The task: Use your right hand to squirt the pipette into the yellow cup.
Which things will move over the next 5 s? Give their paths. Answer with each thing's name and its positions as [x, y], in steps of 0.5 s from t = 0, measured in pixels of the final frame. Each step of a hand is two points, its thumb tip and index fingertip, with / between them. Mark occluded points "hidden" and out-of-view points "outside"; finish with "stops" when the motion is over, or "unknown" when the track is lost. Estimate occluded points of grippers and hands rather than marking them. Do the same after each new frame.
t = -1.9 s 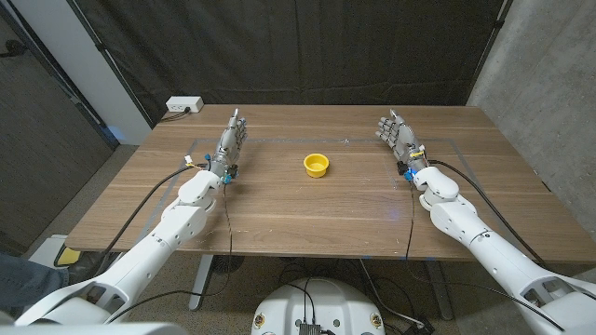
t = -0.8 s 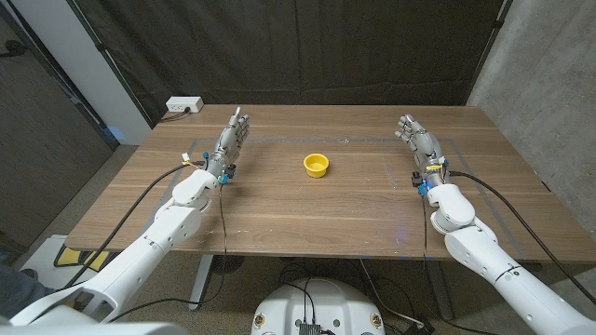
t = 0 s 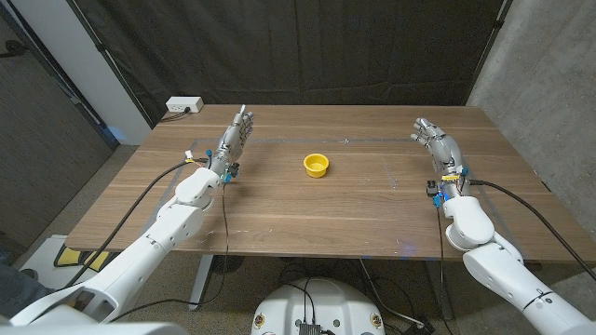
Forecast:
right robot hand: [420, 118]/[416, 120] [424, 121]/[420, 126] [421, 128]/[418, 131] [413, 136]/[415, 135] [405, 145]/[413, 139] [397, 153]/[408, 146] [391, 160]/[403, 154] [388, 168]/[401, 162] [388, 174]/[400, 169] [388, 178]/[401, 175] [388, 183]/[399, 178]

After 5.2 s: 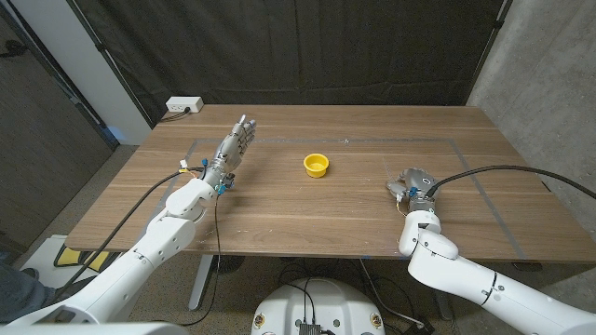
clear plastic pipette: [389, 173] [389, 173] [389, 173] [389, 173] [389, 173] [389, 173] [388, 173] [386, 170] [386, 162] [386, 154] [385, 145]
right robot hand: [387, 184]/[398, 180] [388, 184]/[397, 180] [389, 187]/[398, 181] [388, 187]/[397, 181] [387, 188]/[395, 183] [389, 188]/[394, 184] [390, 186]/[394, 183] [391, 183]/[394, 181] [392, 175]/[395, 172] [392, 167]/[397, 164] [393, 159]/[397, 155]

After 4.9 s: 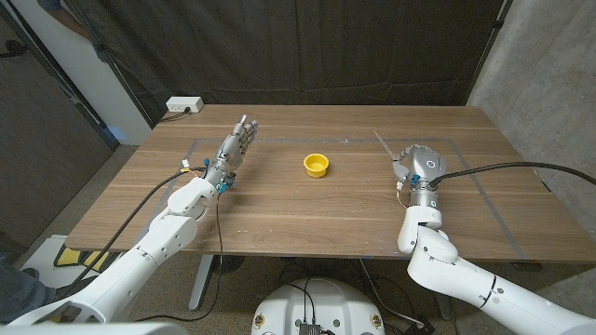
clear plastic pipette: [386, 147] [382, 135] [371, 126] [358, 122] [348, 122] [341, 126] [338, 133] [335, 140] [336, 147] [336, 152] [332, 156]
right robot hand: [393, 161]/[398, 157] [393, 150]/[397, 146] [384, 138]/[388, 134] [374, 131]/[378, 127] [364, 128]/[369, 123] [359, 131]/[361, 127] [356, 136]/[357, 132] [354, 141]/[355, 137] [352, 145]/[354, 141] [352, 150]/[352, 145] [348, 153]/[348, 148]

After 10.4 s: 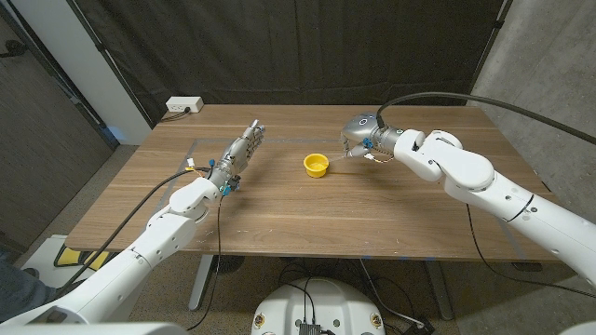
clear plastic pipette: [332, 160] [334, 154] [340, 145] [354, 138] [370, 141] [384, 152] [391, 164] [391, 173] [389, 179] [387, 182] [386, 183]
left robot hand: [257, 120]/[264, 126] [258, 119]/[264, 125] [259, 117]/[265, 125] [261, 117]/[267, 124] [264, 116]/[270, 123] [268, 116]/[273, 123] [271, 116]/[276, 123] stops
right robot hand: [346, 155]/[346, 150] [348, 151]/[349, 146] [355, 145]/[356, 140] [370, 141]/[372, 137] [384, 148]/[387, 144] [397, 161]/[401, 157] [403, 173]/[407, 169] [402, 181]/[407, 178] [399, 185]/[405, 183] [395, 188]/[401, 185] [390, 177]/[397, 171]

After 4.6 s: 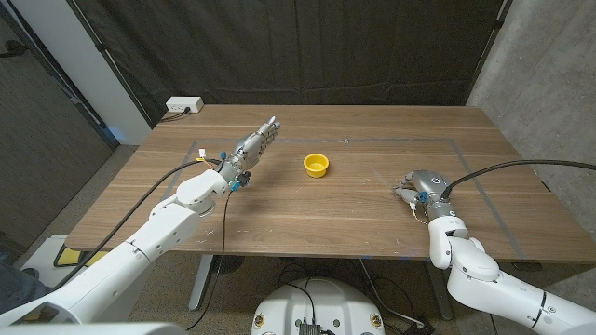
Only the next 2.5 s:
right robot hand: [394, 189]/[400, 185] [388, 172]/[395, 166] [381, 151]/[386, 143] [380, 135]/[382, 129] [385, 120]/[381, 119] [391, 113]/[383, 115]

